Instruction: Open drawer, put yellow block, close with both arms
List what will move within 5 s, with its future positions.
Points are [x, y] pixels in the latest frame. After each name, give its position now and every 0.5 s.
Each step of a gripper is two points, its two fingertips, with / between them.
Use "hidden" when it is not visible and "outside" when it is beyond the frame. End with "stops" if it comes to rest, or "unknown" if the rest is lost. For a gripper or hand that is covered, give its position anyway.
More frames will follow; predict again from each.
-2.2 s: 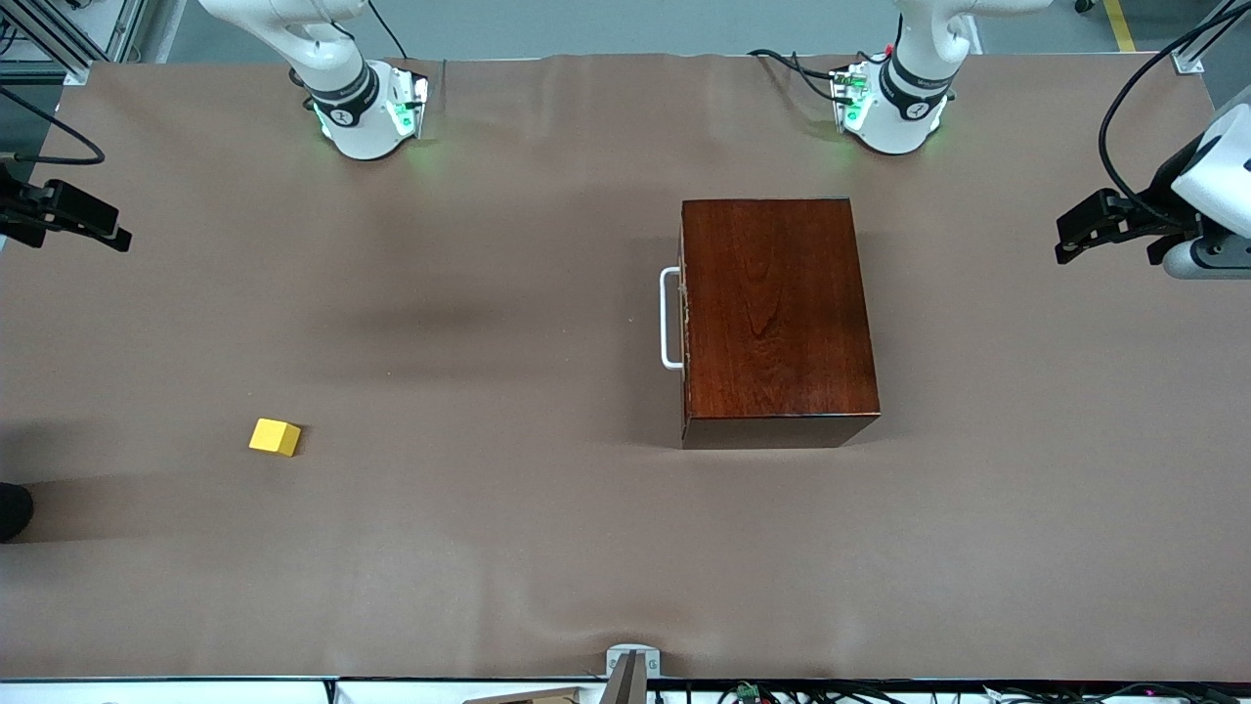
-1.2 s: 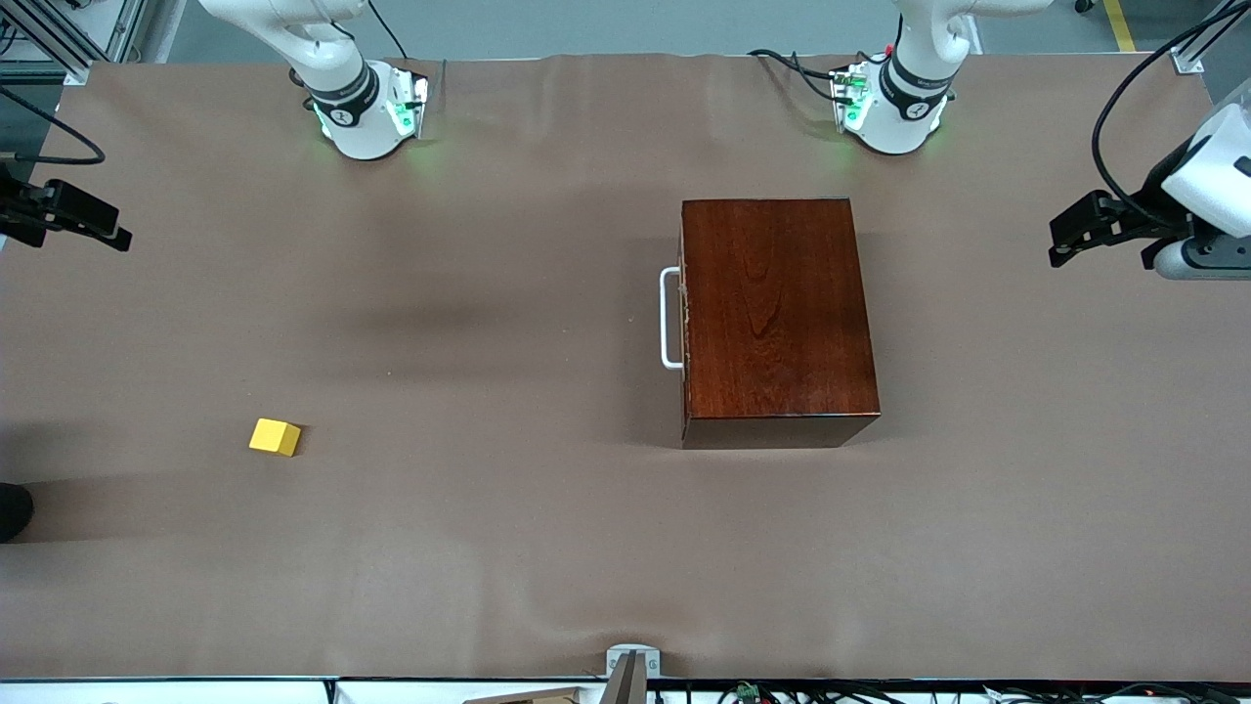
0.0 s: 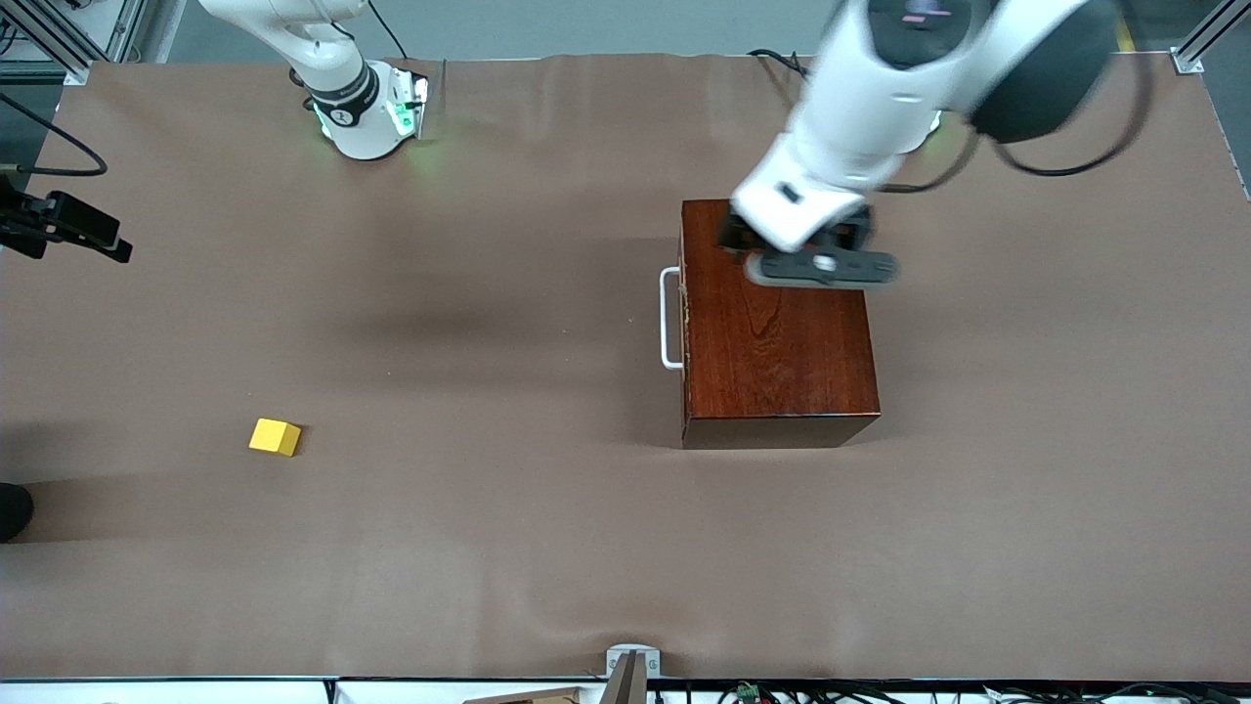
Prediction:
robot's left gripper: [741, 260]/[816, 263] [614, 237]/[684, 239] [581, 260]/[645, 259] [591, 282]/[650, 285] [608, 297]/[663, 301] [617, 305]/[670, 308] [623, 316]/[677, 314] [613, 315]/[667, 310] [614, 317]/[666, 312] [618, 320]/[669, 314] [601, 318]/[653, 314]
robot's right gripper: [47, 251]/[126, 255] [64, 274]/[140, 278] [90, 312]/[162, 316] [104, 346]/[174, 351] [114, 385]/[181, 391] [135, 416]/[198, 423] [156, 426]/[216, 434] [176, 443]/[233, 450] [208, 449]/[262, 456] [235, 444]/[286, 451] [241, 439]/[290, 447]

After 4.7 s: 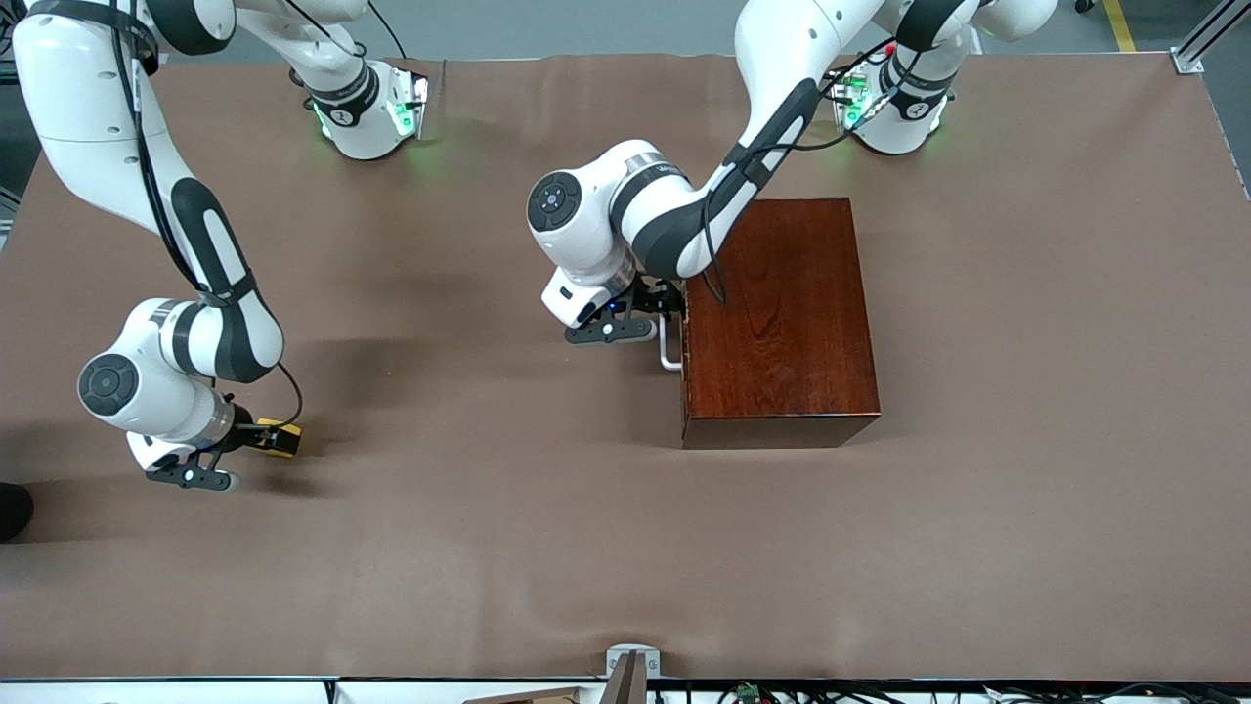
yellow block: [276, 438] [275, 438] [274, 436] [274, 429] [254, 432] [244, 427] [234, 422] [224, 421] [213, 428] [223, 422] [278, 402]
wooden drawer with white handle: [758, 323] [741, 323] [727, 323] [709, 323] [695, 323] [685, 323] [675, 323] [663, 323] [650, 323] stops
robot's left gripper: [616, 320]/[667, 315] [596, 318]/[649, 314] [581, 317]/[634, 314] [564, 312]/[617, 311] [552, 312]/[606, 311] [531, 310]/[586, 311] [527, 309]/[582, 311] [516, 306]/[570, 309] [506, 304]/[561, 308] [492, 305]/[550, 307] [528, 295]/[591, 289]
robot's right gripper: [240, 440]/[289, 448] [242, 439]/[291, 447] [255, 439]/[285, 444] [258, 431]/[286, 435] [239, 439]/[270, 438] [226, 432]/[259, 427] [214, 430]/[248, 417] [202, 428]/[236, 407] [195, 443]/[224, 413] [207, 439]/[229, 403] [263, 422]/[277, 384]

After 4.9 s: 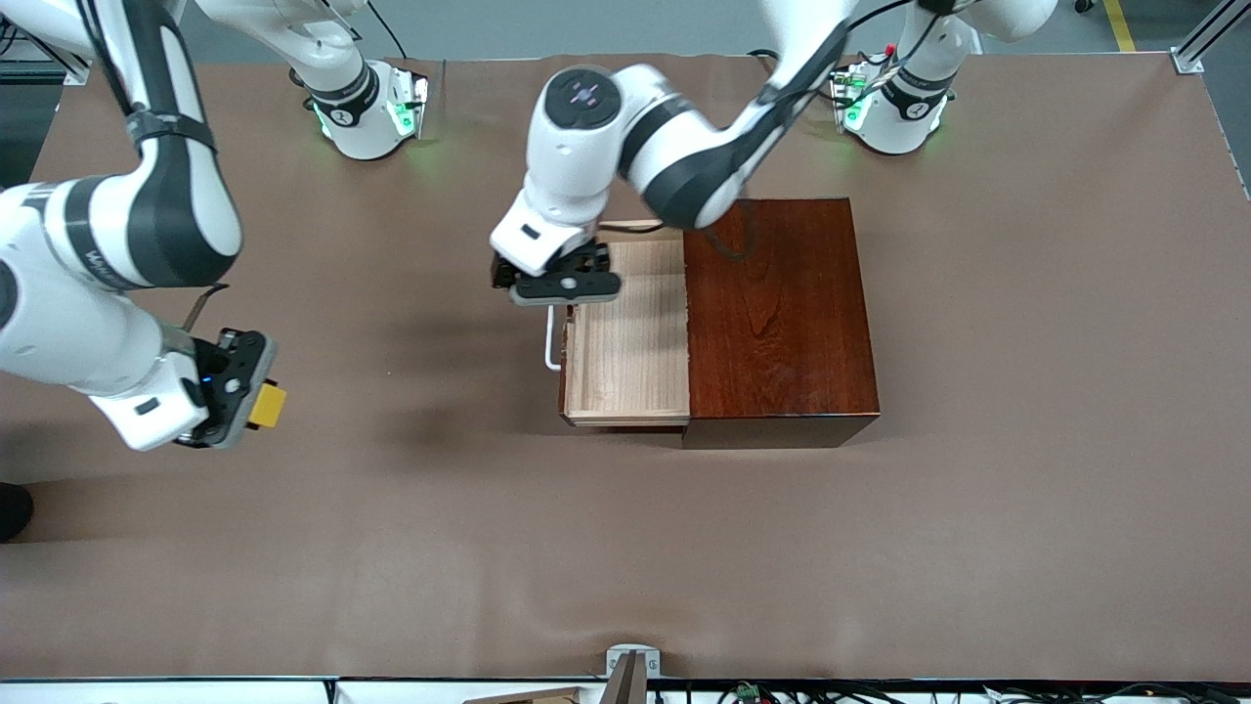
yellow block: [264, 405] [373, 383] [482, 361] [572, 346] [615, 341] [627, 335] [629, 332] stops
robot's left gripper: [516, 296]/[578, 293] [658, 277]/[730, 268] [807, 270]/[884, 267] [977, 276]/[1058, 282] [1032, 264]/[1116, 273] [1036, 263]/[1120, 272] [1036, 265]/[1120, 271] [1036, 265]/[1120, 271] [1036, 265]/[1120, 271] [1036, 264]/[1120, 270] [1019, 263]/[1104, 271]
robot's right gripper: [253, 424]/[268, 386] [344, 402]/[349, 364] [481, 372]/[480, 336] [569, 355]/[568, 320] [631, 348]/[628, 316] [636, 345]/[633, 314] [636, 341]/[634, 311] [634, 340]/[632, 309] [633, 350]/[632, 298] [621, 342]/[622, 287] [473, 394]/[497, 334]

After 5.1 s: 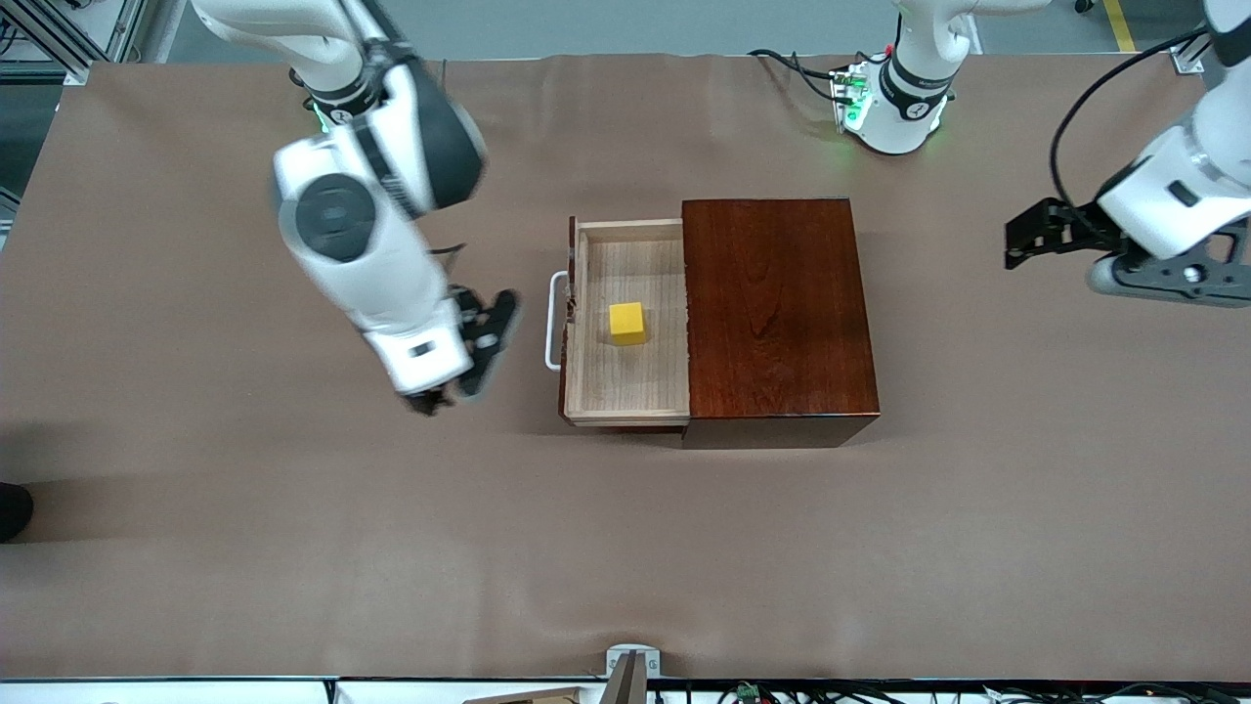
robot's left gripper: [1010, 263]/[1094, 273] [902, 278]/[982, 300] [738, 237]/[804, 275] [601, 187]/[650, 230] [559, 207]/[593, 253] [543, 246]/[546, 299] [536, 256]/[535, 308] [543, 279]/[543, 330] [551, 288]/[550, 338] [560, 285]/[556, 336] [565, 280]/[560, 331]
robot's right gripper: [448, 400]/[476, 339] [298, 420]/[345, 362] [199, 420]/[258, 369] [143, 377]/[211, 338] [105, 328]/[178, 304] [77, 292]/[152, 278] [78, 262]/[153, 258] [62, 248]/[139, 245] stops

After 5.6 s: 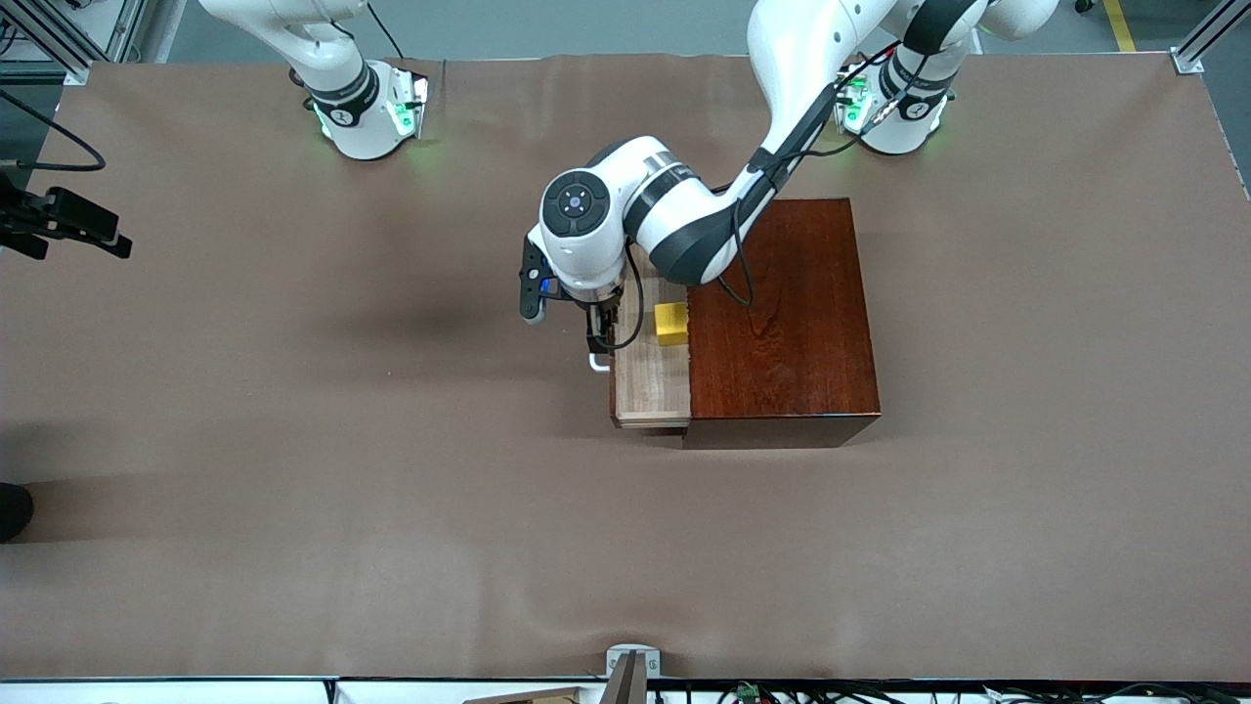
wooden drawer with white handle: [688, 323] [713, 323] [738, 323] [758, 323] stops
robot's left gripper: [604, 286]/[603, 339] [630, 290]/[628, 344] [655, 296]/[657, 351] [676, 297]/[680, 352] [674, 300]/[677, 355] [622, 315]/[630, 370] [680, 297]/[721, 353] [938, 340]/[1021, 384] [1023, 292]/[1116, 322] [1032, 284]/[1121, 284] [1052, 259]/[1138, 256]

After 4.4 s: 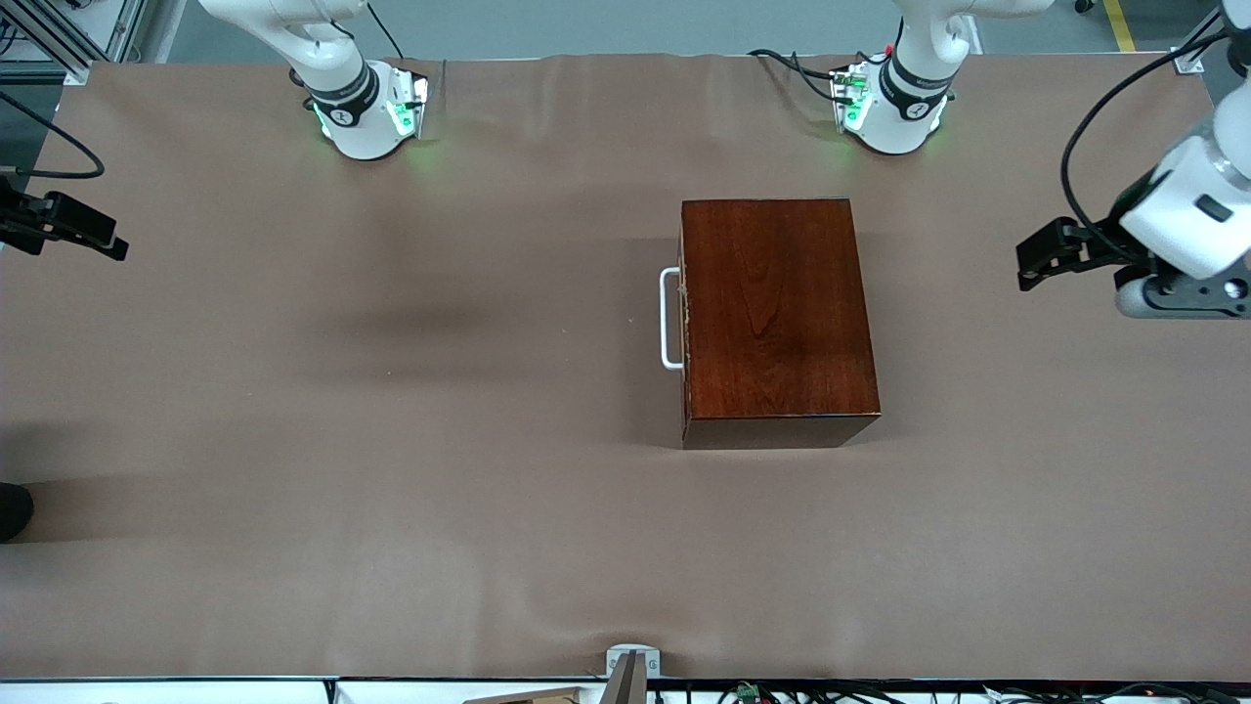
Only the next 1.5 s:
robot's left gripper: [1025, 284]/[1116, 285] [1052, 263]/[1138, 260] [1069, 251]/[1157, 255] [1066, 255]/[1152, 255]

